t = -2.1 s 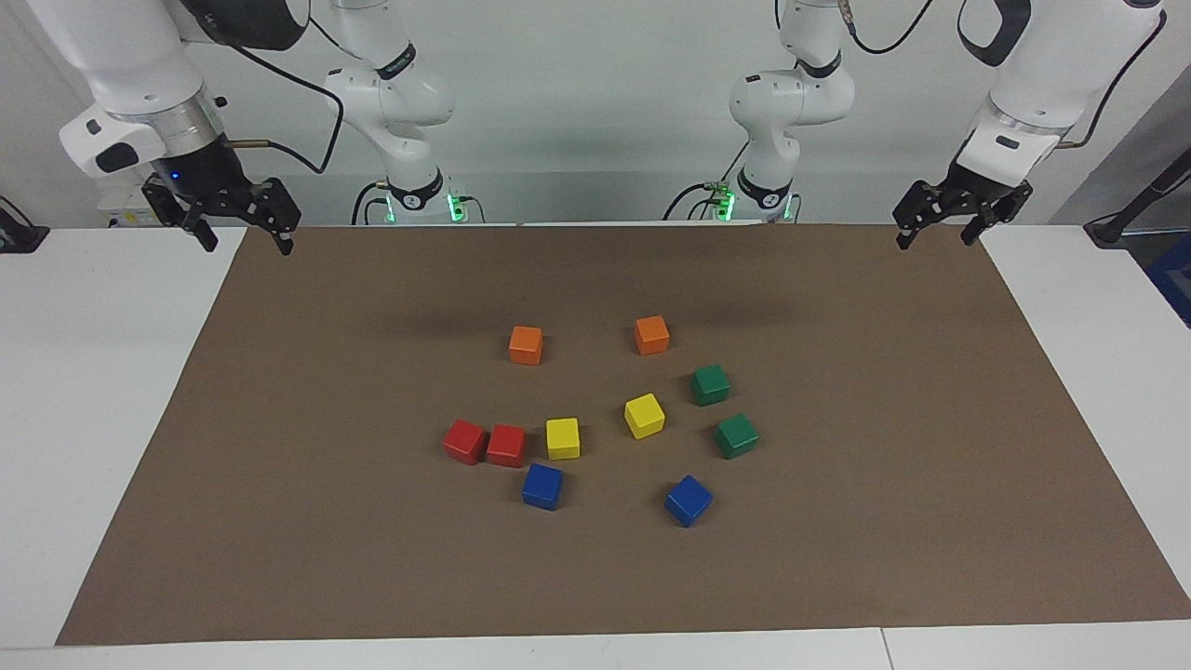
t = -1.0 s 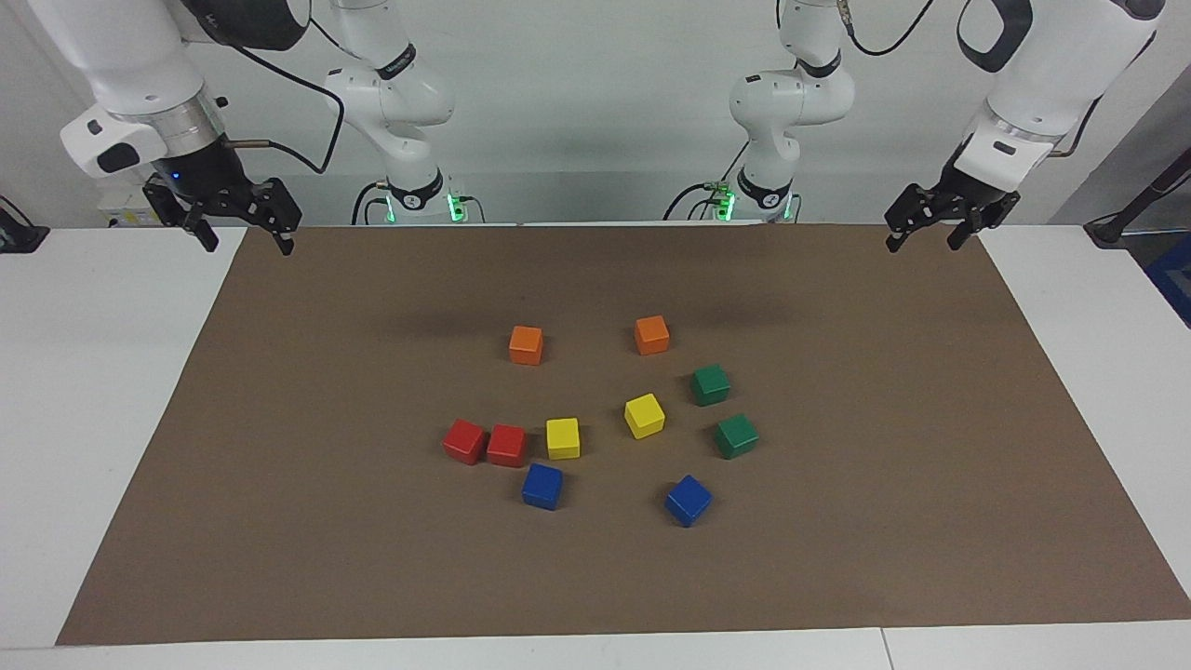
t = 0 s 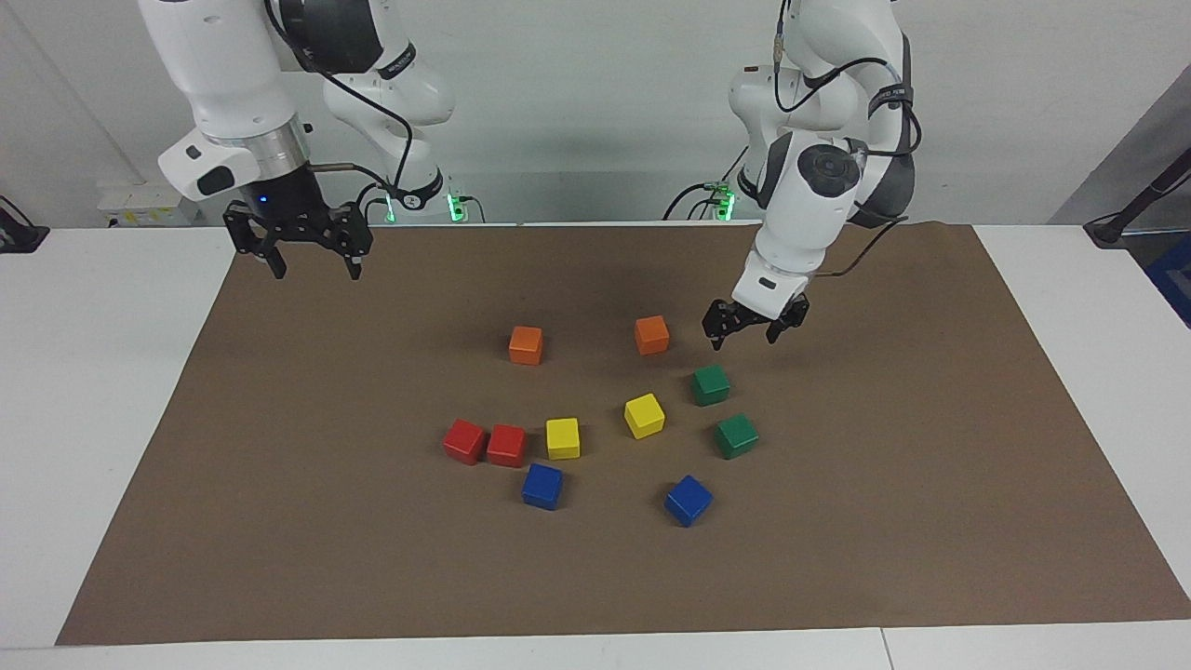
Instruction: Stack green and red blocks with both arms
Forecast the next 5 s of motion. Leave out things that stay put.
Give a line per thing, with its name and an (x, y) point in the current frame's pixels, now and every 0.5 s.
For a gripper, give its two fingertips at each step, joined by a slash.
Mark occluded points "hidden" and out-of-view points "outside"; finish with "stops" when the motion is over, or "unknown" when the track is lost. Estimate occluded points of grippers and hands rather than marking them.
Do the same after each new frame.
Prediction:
green block: (709, 383) (709, 383) (709, 383) (709, 383) (710, 386) (771, 382) (870, 374) (913, 373) (922, 377) stops
robot's left gripper: (718, 348)/(768, 341) (695, 361)/(742, 352) (687, 379)/(733, 370) (681, 390)/(725, 380) (693, 395)/(719, 389) (744, 397)/(771, 389) (855, 382)/(882, 375) (907, 372)/(933, 367) (904, 382)/(930, 378) (907, 384)/(934, 384) (903, 380)/(951, 381)
robot's right gripper: (284, 273)/(354, 274) (367, 350)/(429, 356) (386, 395)/(443, 405) (407, 416)/(462, 427) (414, 429)/(466, 443) (416, 440)/(466, 454) (426, 444)/(474, 457) (431, 441)/(478, 454) (431, 439)/(478, 453) (435, 441)/(475, 453) (439, 445)/(468, 452)

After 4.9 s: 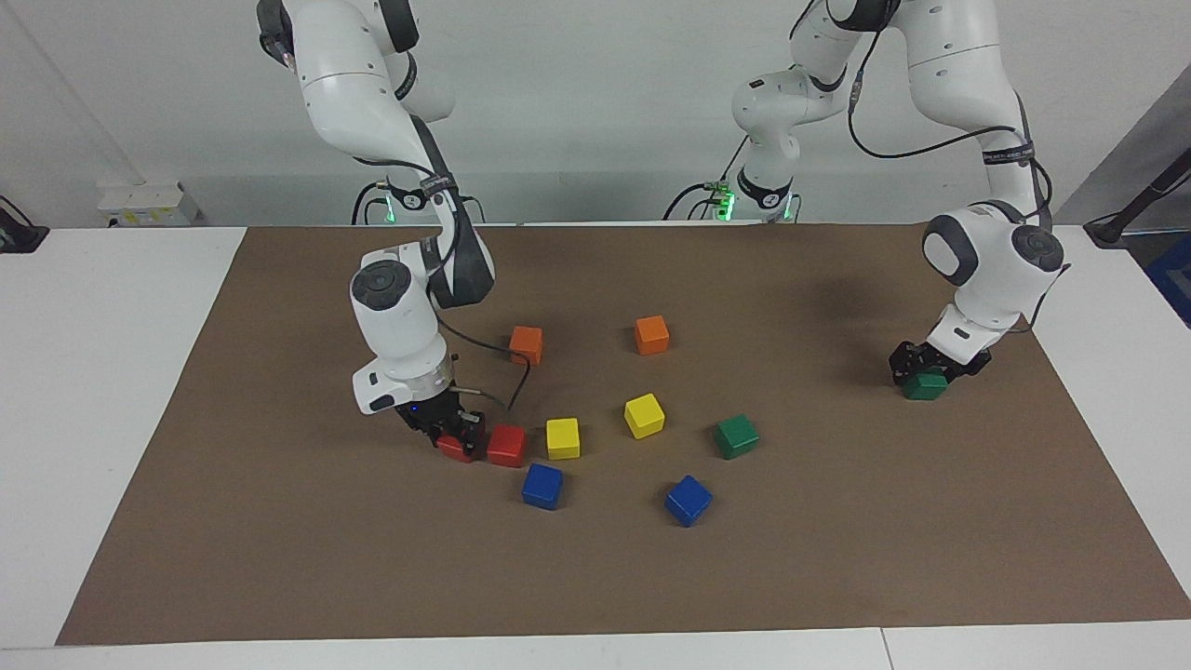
green block: (735, 435) (735, 435) (735, 435) (735, 435) (735, 435) (738, 435) (758, 435) (868, 396) (943, 372) stops
red block: (456, 441) (414, 441) (341, 436) (299, 431) stops
robot's left gripper: (902, 382)/(944, 383) (923, 374)/(976, 372) (802, 394)/(847, 374) (737, 441)/(775, 412) (727, 459)/(763, 430) (728, 456)/(751, 438) (741, 457)/(762, 440) (857, 407)/(885, 396) (935, 376)/(966, 375) (930, 377)/(960, 379) (923, 376)/(953, 378)
robot's right gripper: (441, 445)/(469, 452) (398, 451)/(430, 454) (293, 451)/(326, 448) (282, 440)/(315, 436) (288, 439)/(320, 435) (276, 438)/(332, 430) (343, 410)/(402, 412) (437, 396)/(493, 400) (471, 416)/(525, 421) (490, 429)/(543, 435) (476, 436)/(529, 443)

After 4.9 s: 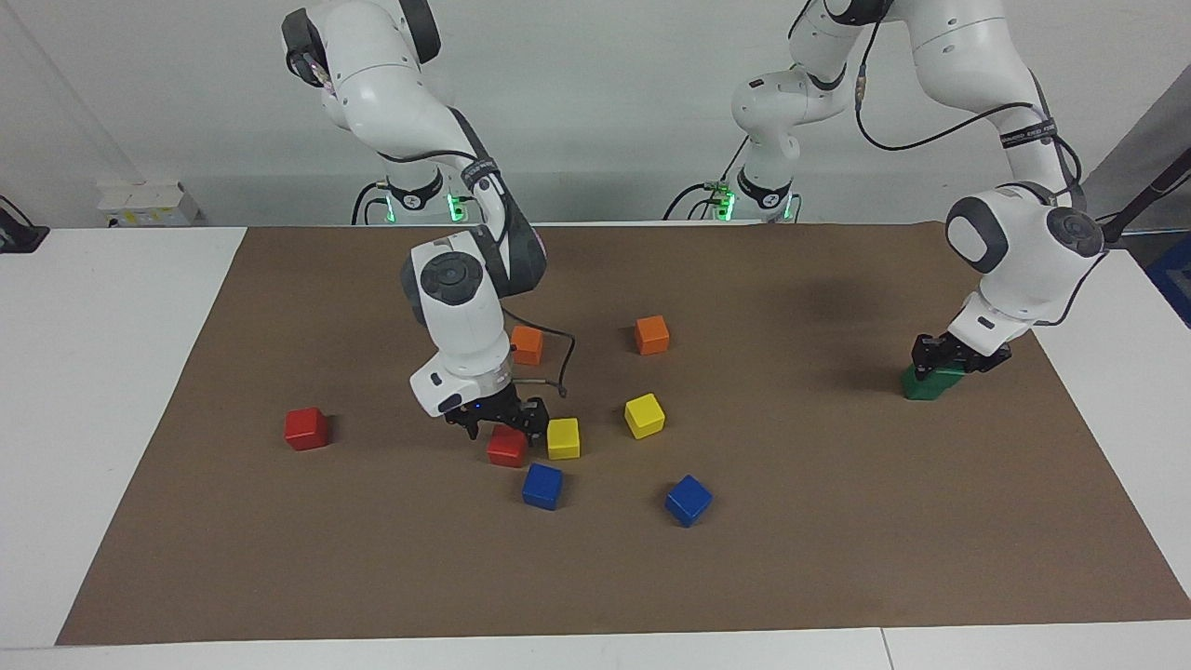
red block: (506, 445) (506, 445) (506, 445) (506, 445) (499, 445) (381, 431) (295, 417) (283, 406) (292, 409) stops
robot's left gripper: (923, 377)/(953, 379) (923, 377)/(952, 378) (916, 373)/(956, 377) (915, 368)/(966, 373) (958, 344)/(1017, 351) (961, 293)/(1019, 290) (949, 259)/(1005, 253) (936, 241)/(994, 236) (928, 242)/(987, 236) (935, 245)/(994, 239) (937, 246)/(996, 241)
robot's right gripper: (477, 436)/(530, 443) (478, 437)/(531, 444) (480, 442)/(532, 449) (480, 444)/(530, 451) (486, 447)/(516, 451) (384, 438)/(418, 441) (251, 410)/(286, 408) (273, 411)/(307, 407) stops

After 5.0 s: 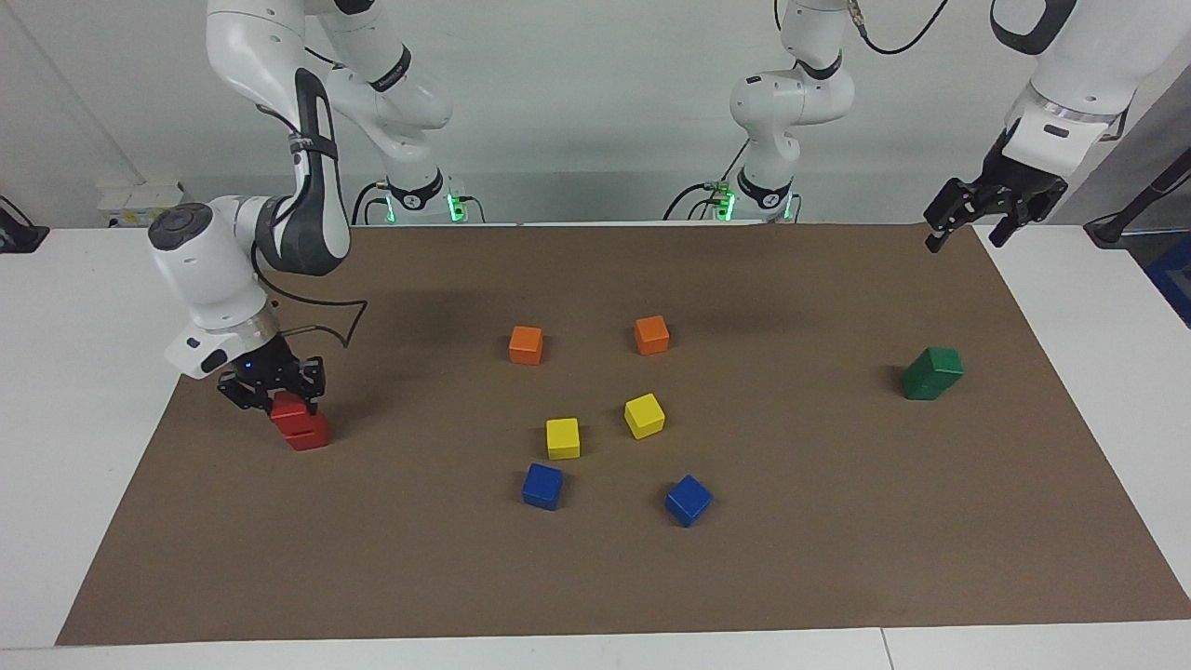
robot's right gripper: (278, 418)/(312, 412) (278, 420)/(312, 414) (279, 422)/(313, 416) (278, 422)/(312, 416) (275, 422)/(309, 416) (276, 421)/(310, 416) (267, 421)/(317, 412) (260, 420)/(319, 411) (277, 346)/(341, 344) (261, 248)/(329, 247) (272, 252)/(339, 250)

